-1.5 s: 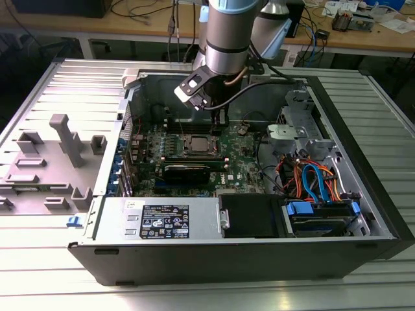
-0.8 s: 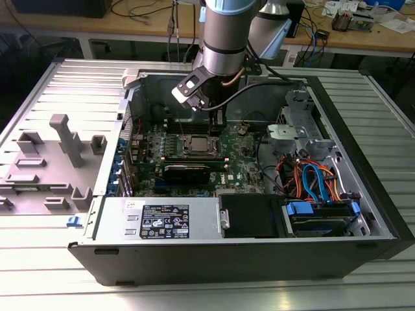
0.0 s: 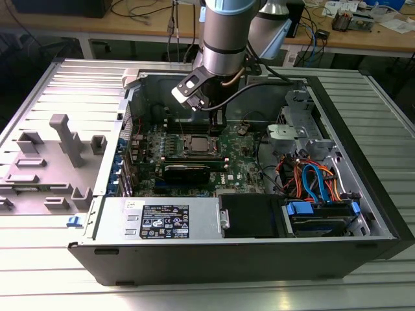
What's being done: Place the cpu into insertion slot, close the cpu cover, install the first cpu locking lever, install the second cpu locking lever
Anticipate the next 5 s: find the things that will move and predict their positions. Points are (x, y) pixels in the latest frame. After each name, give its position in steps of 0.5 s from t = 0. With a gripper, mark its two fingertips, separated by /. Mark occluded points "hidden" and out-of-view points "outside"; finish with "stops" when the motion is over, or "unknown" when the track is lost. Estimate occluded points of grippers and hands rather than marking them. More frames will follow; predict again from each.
metal CPU locking lever: (209, 143) (208, 143) (207, 143) (206, 143) (205, 143) (204, 143) (203, 144) (202, 144) (201, 145) stops
gripper: (214, 135)/(214, 135) (212, 136)/(212, 135) (210, 136)/(210, 136) (205, 137)/(205, 137) (204, 137)/(204, 137) (204, 137)/(204, 137) (201, 137)/(201, 137) (198, 138)/(198, 137) (197, 138)/(197, 138) (193, 140)/(193, 140) (191, 142)/(191, 142)

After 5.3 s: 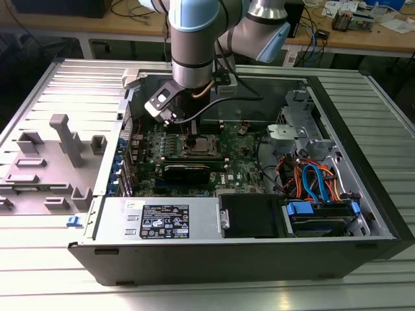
gripper: (191, 143)/(191, 143) (191, 145)/(191, 144) (191, 145)/(191, 145) (191, 144)/(191, 143) (196, 144)/(196, 144) (201, 144)/(201, 144) stops

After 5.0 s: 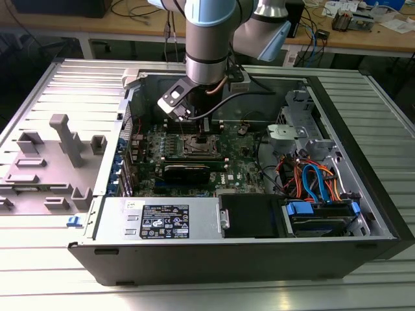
gripper: (201, 142)/(201, 142) (201, 142)/(201, 142) (201, 142)/(201, 142) (201, 140)/(201, 140) (202, 137)/(202, 137) (202, 136)/(202, 136) (201, 136)/(201, 136) (201, 136)/(201, 135) (201, 135)/(201, 135) (201, 131)/(201, 131) (201, 131)/(201, 131)

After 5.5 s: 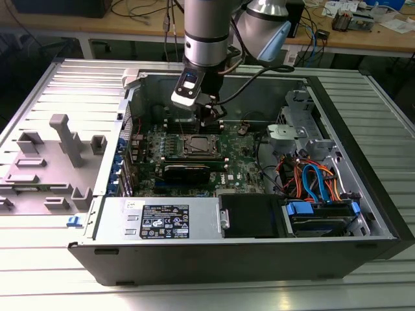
gripper: (202, 131)/(201, 131) (202, 128)/(202, 128) (202, 124)/(202, 124) (202, 124)/(202, 123) (202, 123)/(202, 123) (202, 123)/(202, 123) (202, 123)/(202, 123) stops

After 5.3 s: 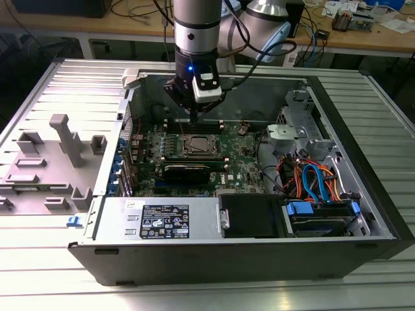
gripper: (196, 122)/(195, 122) (190, 122)/(190, 122) (190, 122)/(190, 122) (190, 122)/(190, 122) (190, 122)/(190, 122) (190, 122)/(189, 122) (189, 122)/(189, 122) (189, 122)/(189, 122) (189, 122)/(189, 122) (188, 122)/(187, 122) (183, 122)/(183, 122)

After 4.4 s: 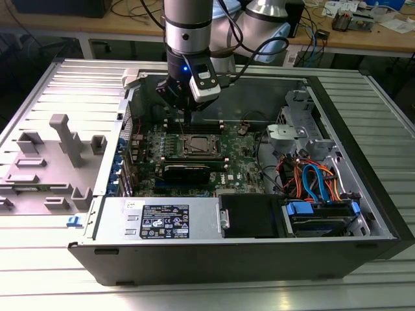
gripper: (188, 122)/(188, 122) (184, 122)/(184, 122) (182, 122)/(182, 122) (181, 122)/(181, 122) (181, 122)/(181, 122) (181, 122)/(181, 122) (181, 122)/(180, 122) (177, 122)/(177, 122) (174, 122)/(174, 122) stops

